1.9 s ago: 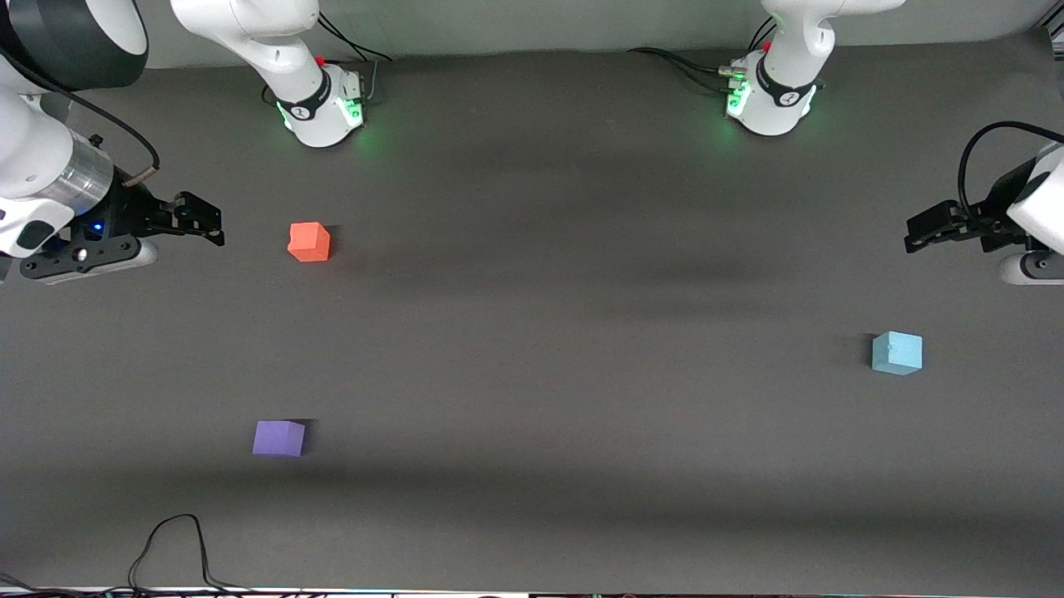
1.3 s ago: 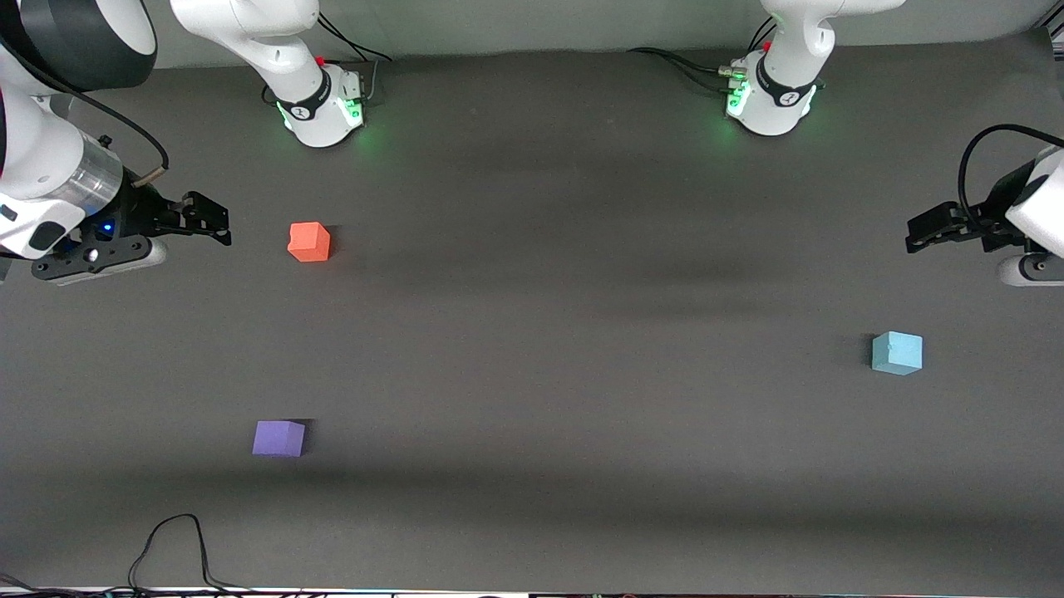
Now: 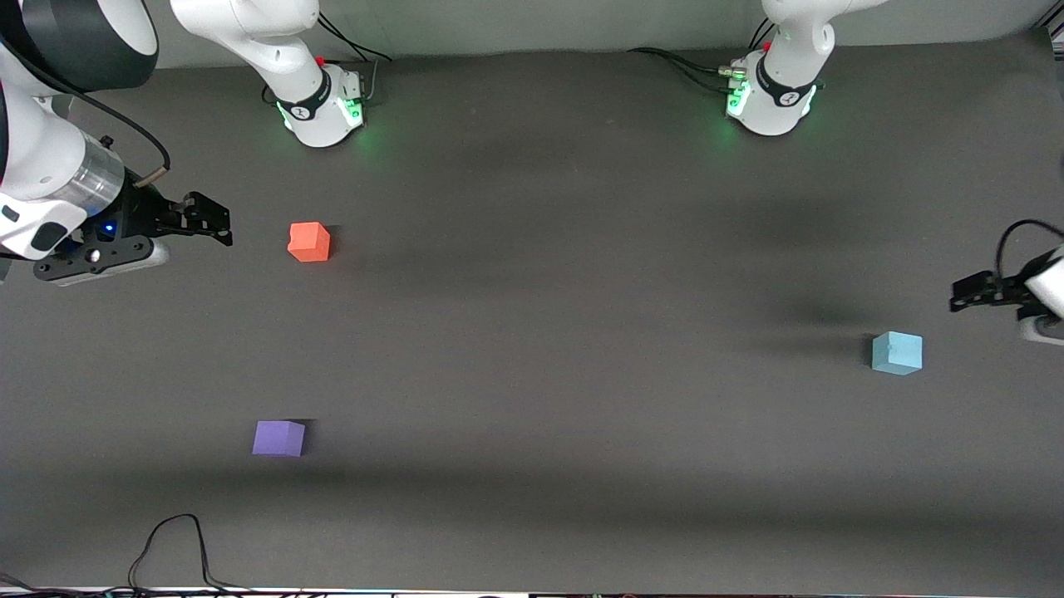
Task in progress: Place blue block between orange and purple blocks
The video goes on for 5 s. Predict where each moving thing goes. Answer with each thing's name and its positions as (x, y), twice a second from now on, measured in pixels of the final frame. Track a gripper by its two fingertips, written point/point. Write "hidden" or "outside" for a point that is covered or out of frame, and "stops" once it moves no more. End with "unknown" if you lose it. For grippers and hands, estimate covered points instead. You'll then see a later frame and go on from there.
light blue block: (898, 352) (898, 352) (898, 352) (898, 352) (899, 354) (937, 354) (963, 334) (835, 326) hidden (505, 289) (505, 292)
robot's left gripper: (953, 307)/(1015, 317) (907, 343)/(960, 353) (878, 350)/(926, 360) (874, 350)/(921, 360) (883, 355)/(911, 361) (916, 360)/(946, 366) (966, 336)/(1001, 339) (779, 327)/(812, 323) (572, 311)/(601, 307) (496, 291)/(520, 288) (491, 295)/(515, 292)

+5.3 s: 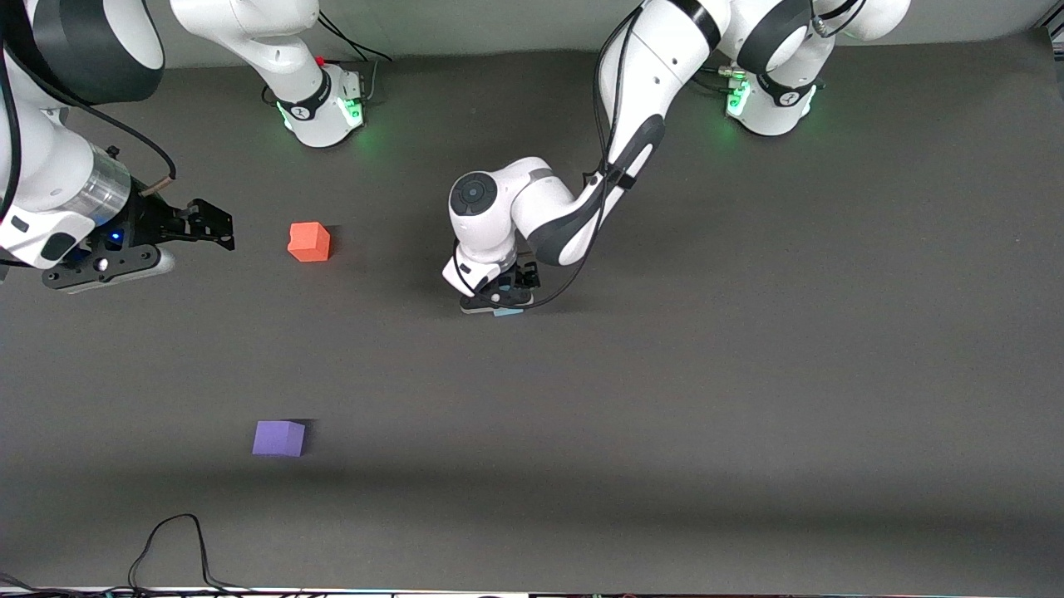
light blue block: (505, 294) hidden hidden (505, 294) (505, 294) (505, 294) (505, 294) (505, 294) (505, 294) (499, 295) (437, 289)
robot's left gripper: (485, 296)/(523, 292) (505, 314)/(553, 304) (674, 348)/(729, 335) (847, 310)/(906, 299) (881, 277)/(945, 270) (897, 261)/(964, 256) (905, 254)/(974, 249) stops
robot's right gripper: (170, 259)/(230, 245) (171, 261)/(231, 247) (196, 261)/(256, 244) (254, 245)/(312, 230) (413, 218)/(470, 210) (471, 265)/(522, 258) (480, 305)/(525, 299) (489, 287)/(531, 281) (486, 292)/(526, 287) (493, 299)/(518, 296) (462, 274)/(495, 272)

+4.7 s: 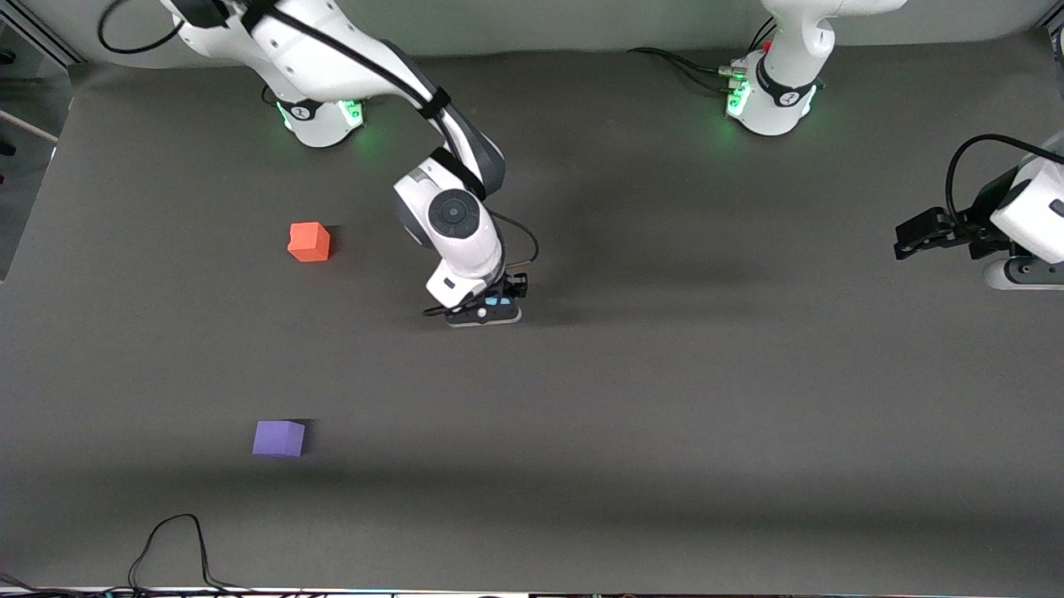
light blue block: (495, 296) (410, 286) (325, 276) (242, 269) (216, 284) (255, 314) (288, 329) (306, 331) stops
robot's right gripper: (484, 302)/(510, 300) (450, 262)/(485, 260) (358, 266)/(394, 262) (205, 269)/(238, 261) (205, 279)/(235, 272) (242, 315)/(269, 311) (277, 328)/(302, 325) (294, 331)/(321, 327) (289, 331)/(331, 325) (261, 320)/(304, 307) (201, 305)/(250, 287)

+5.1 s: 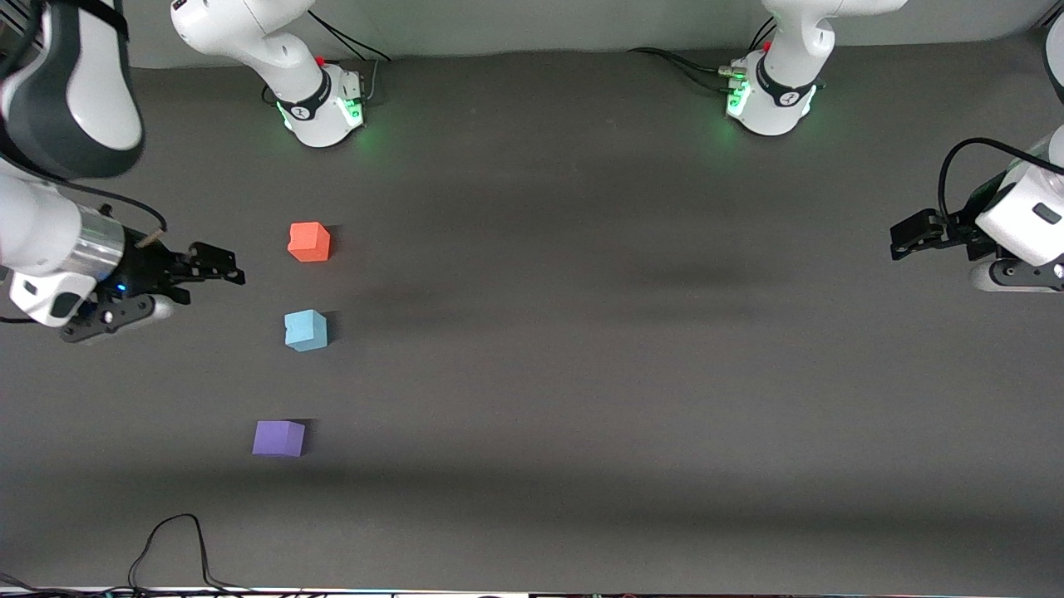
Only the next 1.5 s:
robot's right gripper: (191, 296)/(241, 278) (159, 266)/(213, 247) (172, 243)/(226, 227) (153, 239)/(211, 225)

